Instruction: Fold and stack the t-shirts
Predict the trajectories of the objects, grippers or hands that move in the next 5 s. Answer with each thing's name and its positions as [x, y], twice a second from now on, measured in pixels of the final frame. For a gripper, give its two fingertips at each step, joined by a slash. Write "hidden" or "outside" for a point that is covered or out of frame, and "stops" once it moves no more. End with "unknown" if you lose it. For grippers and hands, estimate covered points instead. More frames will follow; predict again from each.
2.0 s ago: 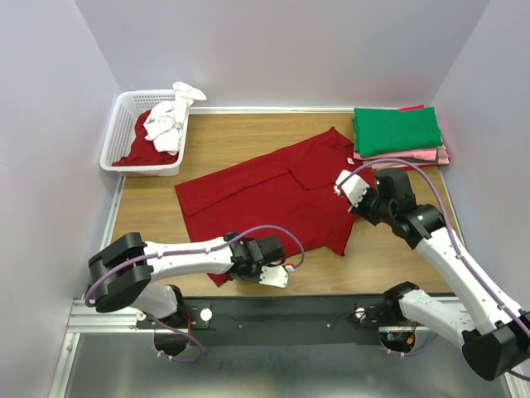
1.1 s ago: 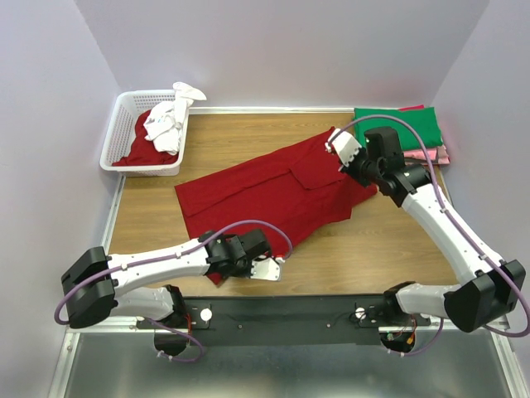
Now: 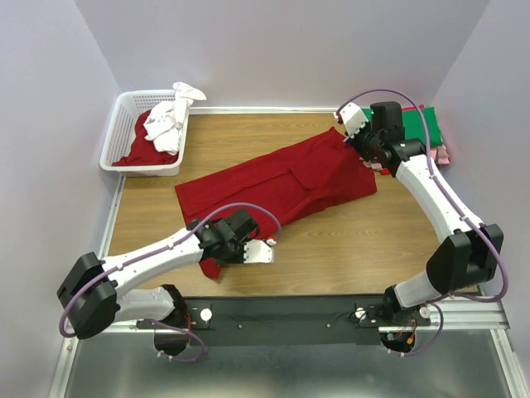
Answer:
robot's left gripper: [228, 255]/[228, 255] [234, 245]/[234, 245] [227, 243]/[227, 243] [219, 233]/[219, 233] [214, 222]/[214, 222] [215, 218]/[215, 218] [216, 217]/[216, 217] [215, 219]/[215, 219] stops
robot's right gripper: [360, 145]/[360, 145] [358, 146]/[358, 146] [356, 142]/[356, 142] [352, 144]/[352, 144] [352, 142]/[352, 142] [352, 142]/[352, 142] [352, 143]/[352, 143] [348, 140]/[348, 140] [344, 142]/[344, 142] [344, 139]/[344, 139] [341, 139]/[341, 139]

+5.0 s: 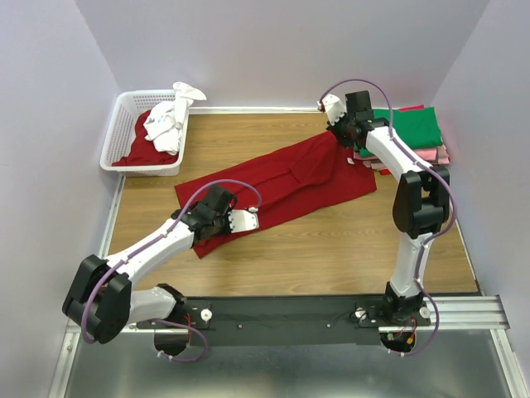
robot's left gripper: [213, 223]/[213, 223] [210, 202]/[217, 224] [192, 156]/[218, 173] [179, 179]/[210, 188] [183, 171]/[214, 180] [182, 171]/[214, 180] [183, 171]/[215, 180] [172, 174]/[205, 176] [200, 201]/[212, 193] [188, 237]/[198, 225] [185, 238]/[189, 232]
robot's right gripper: [341, 139]/[341, 139] [325, 141]/[337, 131] [318, 152]/[334, 143] [314, 170]/[327, 167] [316, 177]/[324, 176] [311, 164]/[312, 164] [294, 151]/[297, 152] [293, 137]/[299, 137] [312, 167]/[320, 162] [327, 171]/[335, 167] [328, 170]/[336, 167]

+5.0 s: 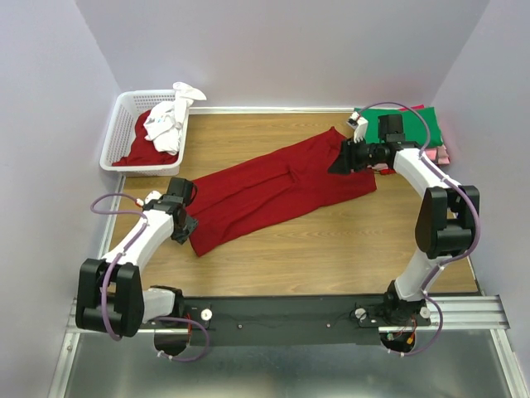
robot's left gripper: [185, 238]/[189, 232] [188, 234]/[189, 232] [188, 233]/[188, 233] [188, 231]/[188, 231] [189, 230]/[189, 230] [184, 229]/[184, 229] [181, 226]/[181, 226] [180, 212]/[180, 212] [179, 215]/[181, 214] [166, 191]/[186, 183] [151, 170]/[174, 162]
robot's right gripper: [328, 170]/[336, 167] [330, 172]/[338, 168] [364, 186]/[375, 183] [365, 190]/[376, 187] [366, 187]/[374, 184] [373, 185]/[373, 185] [376, 185]/[376, 185] [376, 185]/[376, 185] [376, 185]/[376, 185] [371, 178]/[389, 169] [280, 250]/[271, 224]

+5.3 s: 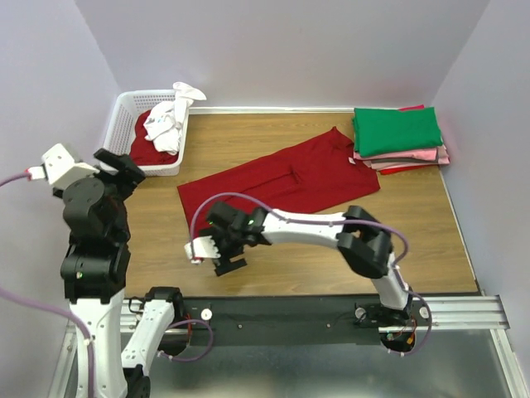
dark red t-shirt: [277, 187] [278, 189] [278, 197] [275, 218] [273, 226] [273, 226] [271, 225] [260, 218] [249, 211] stops
robot's left gripper: [102, 174]/[126, 154] [87, 184]/[110, 161] [99, 185]/[124, 165] [153, 166]/[178, 160] [217, 143]/[234, 144] [284, 146]/[297, 151] [287, 159]/[298, 163] [292, 162]/[292, 162] [238, 147]/[240, 146] [214, 94]/[237, 94] [162, 151]/[194, 152]
robot's right gripper: [228, 265]/[217, 240] [209, 245]/[206, 233] [224, 269]/[224, 269] [251, 299]/[236, 277] [331, 191]/[343, 168] [357, 186]/[377, 173] [356, 186]/[375, 172] [356, 186]/[375, 172] [355, 187]/[374, 173] [326, 202]/[339, 191] [306, 156]/[316, 159]

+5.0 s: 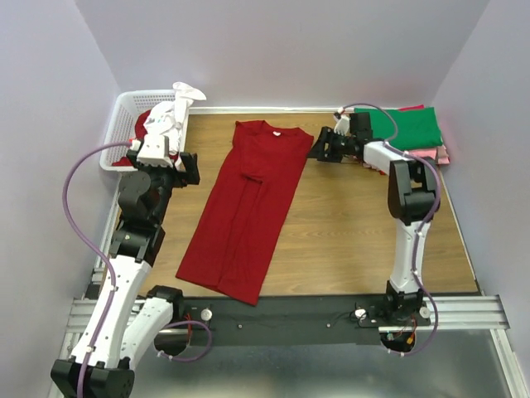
dark red t-shirt: [248, 211] [258, 201] [270, 191] stops
robot's left gripper: [162, 151]/[194, 153] [153, 158]/[185, 158] [153, 158]/[186, 158] [160, 157]/[191, 158] [199, 192]/[216, 186] [207, 241]/[215, 233] [209, 246]/[217, 238] [218, 257]/[229, 247] stops
robot's right gripper: [306, 156]/[316, 159] [307, 153]/[307, 153] [324, 125]/[329, 126] [309, 170]/[325, 157] [278, 269]/[274, 245] [274, 279]/[271, 264] [273, 273]/[272, 266] [274, 271]/[273, 269] [281, 276]/[280, 274] [290, 275]/[290, 275] [278, 280]/[275, 265]

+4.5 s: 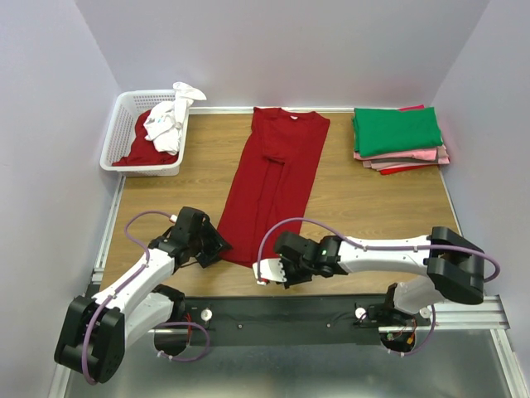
dark red t-shirt: [270, 191] [270, 191] [270, 191] [270, 191] [270, 191] [275, 193] [277, 195] [277, 196] [278, 198] stops
robot's left gripper: [220, 257]/[231, 247] [220, 257]/[231, 246] [219, 256]/[231, 246] [220, 256]/[231, 246] [220, 256]/[231, 246] [220, 256]/[230, 247] [219, 256]/[230, 248] [219, 256]/[230, 248] [219, 256]/[230, 248] [219, 243]/[233, 234] [230, 225]/[243, 223]
robot's right gripper: [290, 275]/[290, 275] [280, 281]/[276, 266] [274, 280]/[271, 267] [275, 272]/[273, 263] [276, 266]/[276, 266] [290, 275]/[290, 275] [291, 277]/[290, 274] [293, 277]/[293, 277] [305, 280]/[305, 280] [310, 273]/[306, 259] [331, 207]/[339, 203]

